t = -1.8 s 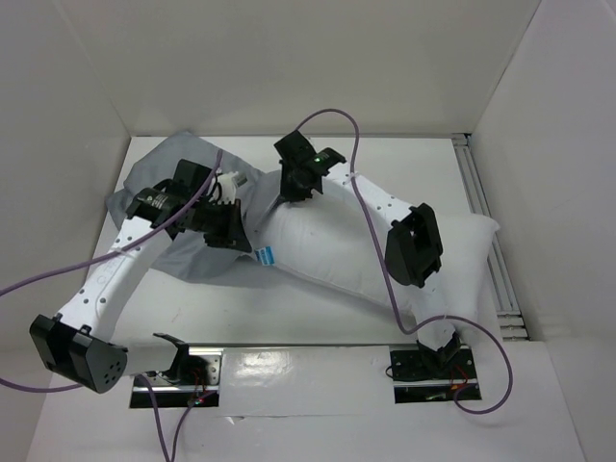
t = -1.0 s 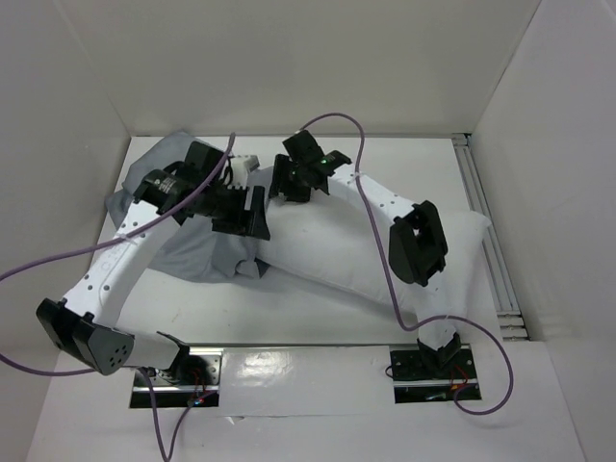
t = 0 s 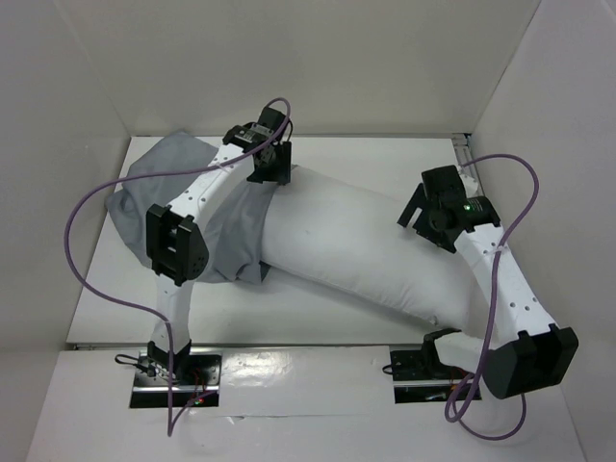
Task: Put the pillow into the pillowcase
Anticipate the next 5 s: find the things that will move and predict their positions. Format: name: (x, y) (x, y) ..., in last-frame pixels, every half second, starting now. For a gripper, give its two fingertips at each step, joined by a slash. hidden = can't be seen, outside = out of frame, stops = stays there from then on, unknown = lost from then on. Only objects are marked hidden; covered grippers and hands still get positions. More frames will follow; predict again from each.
white pillow: (362, 245) (353, 244) (345, 243) (345, 248) (345, 248) (344, 248) (334, 241) (340, 241) stops
grey pillowcase: (197, 208) (210, 202) (222, 196) (223, 191) (219, 188) (216, 186) (243, 178) (251, 177) (255, 178) stops
robot's left gripper: (263, 182)/(283, 182) (295, 178)/(295, 178) (341, 189)/(341, 189) (315, 177)/(336, 182) (319, 158)/(341, 166) (326, 170)/(326, 170) (357, 194)/(357, 194) (354, 193)/(378, 203) (264, 169)/(296, 175) (239, 246)/(265, 249) (247, 228)/(265, 228)
robot's right gripper: (407, 225)/(439, 243) (410, 243)/(410, 243) (386, 229)/(386, 229) (374, 237)/(404, 249) (398, 229)/(432, 248) (394, 262)/(423, 284) (388, 252)/(388, 252) (391, 248)/(400, 252) (377, 190)/(414, 198) (316, 228)/(351, 222) (325, 229)/(360, 225)

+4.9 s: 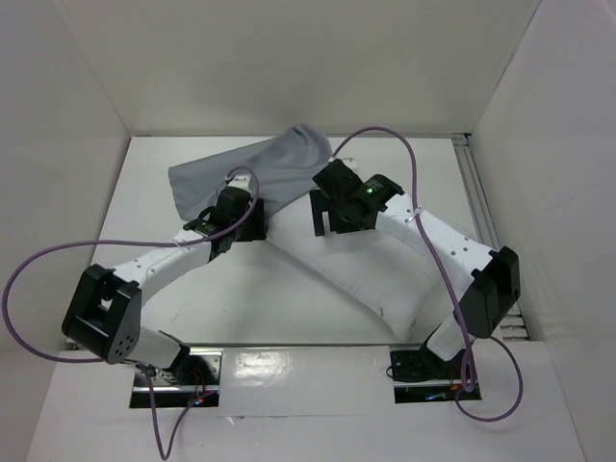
white pillow: (343, 241) (344, 242) (340, 233) (333, 213) (337, 208) (342, 218) (346, 252) (345, 252) (341, 252) (334, 250) (323, 236)
grey pillowcase: (256, 178) (256, 178) (244, 173) (220, 165) (227, 186) (236, 202) (246, 207) (246, 207) (246, 207) (246, 206) (251, 197)
robot's left gripper: (245, 229)/(265, 228) (254, 223)/(254, 223) (263, 220)/(263, 220) (325, 170)/(325, 170) (306, 210)/(306, 210) (302, 220)/(302, 220) (277, 154)/(301, 158) (302, 161)/(326, 169) (313, 178)/(327, 184) (322, 177)/(322, 177) (343, 170)/(343, 170)
robot's right gripper: (324, 230)/(359, 225) (334, 232)/(368, 227) (356, 228)/(356, 228) (346, 188)/(346, 188) (335, 204)/(335, 204) (345, 211)/(345, 211) (356, 198)/(392, 208) (422, 243)/(446, 271) (411, 254)/(431, 281) (415, 262)/(416, 263) (385, 205)/(385, 205)

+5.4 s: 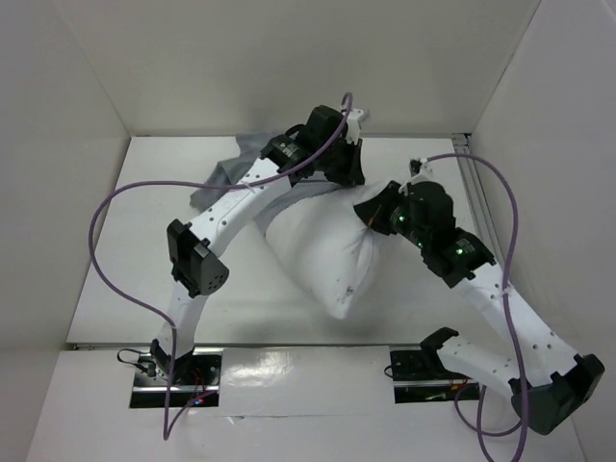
white pillow: (320, 219) (324, 219) (329, 219) (331, 219) (329, 221) (329, 220) (316, 200) (307, 196) (328, 226) (341, 241) (342, 234)
grey pillowcase: (268, 177) (266, 169) (264, 161) (264, 158) (266, 158) (267, 158) (249, 140) (236, 154) (238, 217) (239, 246) (239, 242)
robot's left gripper: (365, 182)/(365, 182) (331, 173)/(360, 186) (251, 224)/(278, 231) (238, 214)/(262, 213) (244, 211)/(259, 209) (252, 208)/(252, 208) (314, 149)/(314, 149) (322, 188)/(322, 188) (315, 184)/(315, 184) (310, 200)/(310, 200) (307, 191)/(307, 191)
robot's right gripper: (354, 208)/(355, 208) (389, 217)/(418, 233) (350, 191)/(386, 196) (324, 216)/(359, 214) (334, 235)/(364, 232) (353, 233)/(353, 233) (353, 167)/(353, 167) (333, 212)/(333, 212) (330, 187)/(352, 191) (371, 246)/(406, 254) (381, 235)/(416, 249)

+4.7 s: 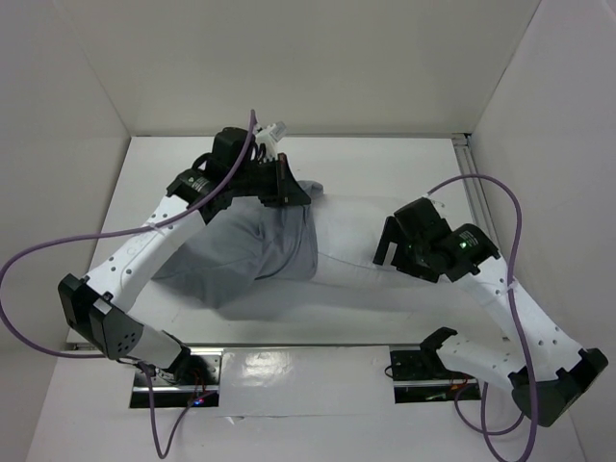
white pillow: (341, 241) (343, 229) (312, 219) (310, 208) (299, 227) (282, 244) (278, 209) (284, 197) (279, 200) (283, 189) (281, 197)
grey pillowcase: (239, 246) (239, 239) (231, 216) (229, 184) (217, 223) (177, 263) (198, 202) (210, 181) (205, 182) (220, 172) (229, 190)
robot's left gripper: (309, 199)/(309, 199) (307, 191)/(307, 191) (315, 185)/(315, 185) (338, 192)/(338, 192) (303, 193)/(303, 193) (313, 179)/(316, 178) (290, 127)/(315, 131) (243, 184)/(272, 188) (234, 197)/(253, 199) (320, 175)/(320, 175) (333, 191)/(334, 191)
robot's right gripper: (378, 260)/(413, 272) (399, 211)/(435, 230) (370, 233)/(370, 233) (360, 203)/(360, 203) (339, 227)/(339, 227) (337, 204)/(337, 204) (363, 160)/(372, 181) (378, 174)/(403, 189) (358, 207)/(383, 218) (345, 201)/(345, 201) (350, 204)/(350, 204)

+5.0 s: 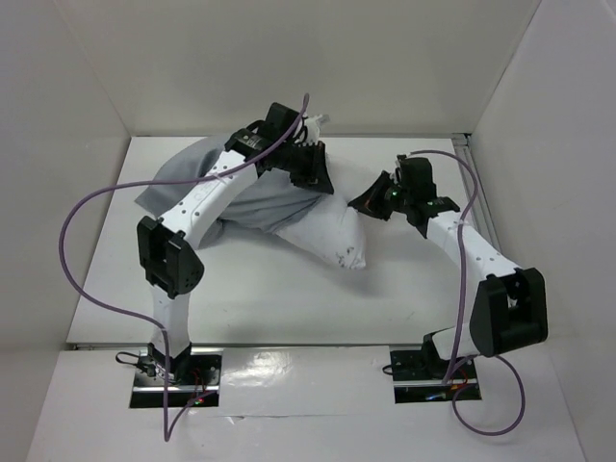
white pillow: (281, 197) (284, 201) (281, 204) (281, 204) (279, 202) (271, 194) (269, 216) (283, 269) (275, 261) (267, 253) (263, 239)
grey pillowcase: (229, 190) (221, 196) (225, 194) (225, 194) (225, 194) (221, 192) (215, 216) (225, 265) (214, 252) (204, 239) (207, 224)
robot's left gripper: (333, 191)/(334, 191) (255, 211)/(278, 214) (254, 265)/(283, 269) (258, 263)/(276, 265) (266, 254)/(266, 254) (298, 223)/(298, 223) (341, 193)/(341, 193) (326, 162)/(326, 162) (304, 148)/(331, 151) (266, 225)/(297, 233) (283, 224)/(283, 224)
robot's right gripper: (350, 204)/(350, 204) (340, 197)/(356, 212) (356, 193)/(381, 207) (361, 219)/(388, 228) (344, 258)/(372, 259) (338, 233)/(338, 233) (352, 213)/(352, 213) (361, 226)/(361, 226) (372, 187)/(396, 203) (366, 228)/(392, 237) (343, 253)/(343, 253)

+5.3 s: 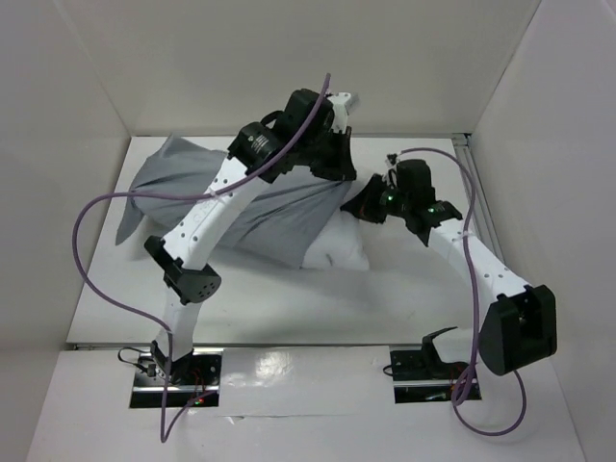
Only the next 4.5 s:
white pillow: (268, 210) (275, 202) (275, 202) (275, 202) (275, 202) (265, 195) (238, 213) (249, 243) (253, 251) (252, 250)
grey pillowcase: (233, 202) (239, 200) (248, 200) (248, 200) (248, 200) (238, 193) (211, 214) (223, 240) (223, 245) (221, 244)
robot's left gripper: (357, 177)/(357, 177) (355, 206)/(358, 207) (307, 224)/(322, 230) (287, 266)/(313, 274) (304, 268)/(311, 270) (335, 260)/(335, 260) (343, 224)/(343, 224) (353, 173)/(353, 173) (316, 171)/(337, 167) (308, 220)/(337, 229)
robot's right gripper: (341, 209)/(341, 209) (353, 206)/(353, 206) (362, 214)/(380, 229) (366, 225)/(388, 241) (356, 238)/(372, 251) (338, 225)/(338, 225) (319, 216)/(319, 216) (347, 229)/(347, 229) (348, 224)/(367, 238) (369, 224)/(389, 236)

